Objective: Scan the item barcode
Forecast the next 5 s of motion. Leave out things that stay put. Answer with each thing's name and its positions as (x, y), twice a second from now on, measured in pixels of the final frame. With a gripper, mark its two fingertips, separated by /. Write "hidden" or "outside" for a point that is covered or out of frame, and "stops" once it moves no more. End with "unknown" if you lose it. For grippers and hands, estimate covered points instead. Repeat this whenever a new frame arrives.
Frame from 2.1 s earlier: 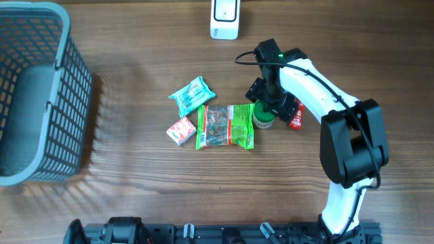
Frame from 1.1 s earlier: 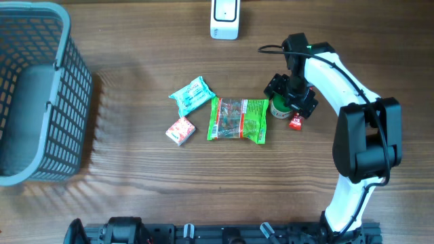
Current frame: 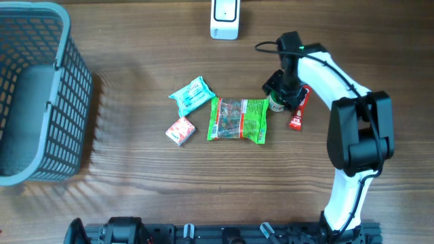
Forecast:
small white jar with green lid: (277, 100) (295, 92) (303, 90) (309, 94) hidden hidden hidden hidden hidden (420, 94) (420, 94)
robot's left gripper: outside/(73, 219) outside/(63, 230) outside (106, 125)/(147, 130) (131, 136)/(166, 143) (134, 142)/(167, 149) stops
robot's right gripper: (270, 95)/(285, 108) (281, 87)/(301, 101) (291, 83)/(313, 99) (297, 83)/(320, 98) (283, 59)/(309, 70) (229, 12)/(252, 14) outside (227, 3)/outside (413, 47)/(430, 65) (415, 83)/outside (300, 71)/(324, 82)

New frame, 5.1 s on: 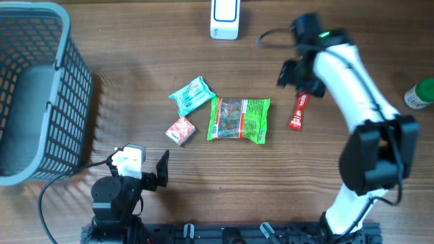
red stick sachet: (300, 107) (287, 104) (258, 99) (229, 93) hidden hidden hidden hidden hidden (389, 83) (389, 83)
green snack bag: (239, 120) (232, 121) (218, 123) (203, 125) stops
small pink tissue pack: (180, 131) (177, 132) (169, 135) (162, 138) stops
robot's right gripper: (288, 83)/(313, 91) (295, 104)/(310, 106) (257, 100)/(257, 100) (222, 86)/(222, 87) (206, 82)/(206, 82) (228, 51)/(228, 51) outside outside (404, 69)/(404, 69) (290, 47)/(318, 61) (210, 116)/(239, 135)

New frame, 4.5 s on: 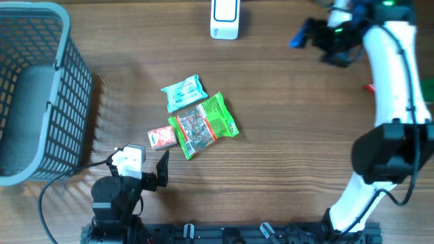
green snack bag: (203, 125) (202, 125) (201, 125) (201, 125) (221, 120) (242, 115) (258, 111) hidden hidden hidden (217, 16)
robot's right gripper: (290, 47)/(318, 61) (210, 116)/(239, 135) (204, 125)/(224, 148) (201, 125)/(214, 148) (207, 125)/(208, 126) (252, 109)/(253, 110) (257, 103)/(258, 104) (222, 15)/(223, 15) outside (201, 8)/(202, 7) outside

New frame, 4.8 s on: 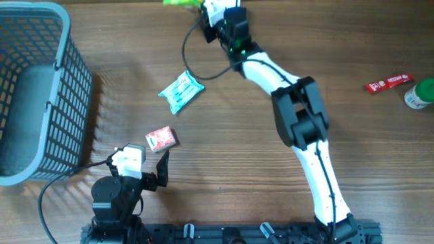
green snack bag: (184, 1) (265, 38) (346, 75) (427, 113) (426, 121) stops
teal wipes packet: (181, 91) (181, 91) (181, 91) (181, 91) (181, 91) (181, 91) (181, 91) (181, 91) (182, 91) (188, 87) (219, 101)
robot's right gripper: (200, 7)/(201, 7) (339, 11)/(341, 11) (397, 78)/(398, 78) outside outside (359, 66)/(380, 97) (222, 86)/(251, 90) (163, 94)/(188, 77) (162, 104)/(185, 87) (178, 96)/(178, 96) (236, 108)/(244, 106)

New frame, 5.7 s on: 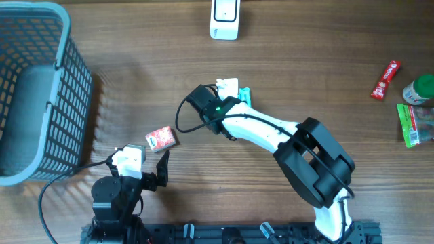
red stick sachet: (386, 80) (386, 80) (386, 80) (386, 80) (386, 80) (386, 80) (386, 80) (388, 82) (398, 91) stops
teal wipes packet: (237, 106) (218, 104) (216, 96) (214, 92) hidden hidden (288, 17) (377, 78) (386, 81) stops
small pink tissue pack: (161, 139) (161, 139) (161, 139) (161, 139) (161, 139) (161, 139) (161, 139) (161, 139) (165, 137) (186, 129) (207, 121)
robot's right gripper: (229, 109)/(244, 109) (211, 93)/(211, 93) (219, 97)/(220, 97) (215, 49)/(215, 49) outside outside (302, 4)/(303, 4) (375, 72)/(395, 81) (219, 103)/(246, 103) (167, 142)/(179, 134) (194, 125)/(195, 125)

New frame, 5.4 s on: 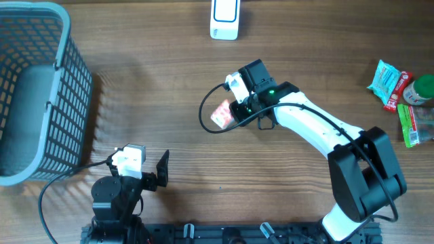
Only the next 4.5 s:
small pink tissue pack: (224, 114) hidden (233, 113) (233, 114) (233, 114) (233, 115) (241, 117) (218, 123) (224, 66) hidden
robot's right gripper: (231, 114)/(240, 108) (198, 111)/(198, 111) (238, 118)/(238, 118) (218, 104)/(247, 122) (224, 107)/(244, 129) (224, 103)/(243, 124) (236, 109)/(251, 122) (207, 118)/(228, 127) (215, 35)/(234, 41) outside

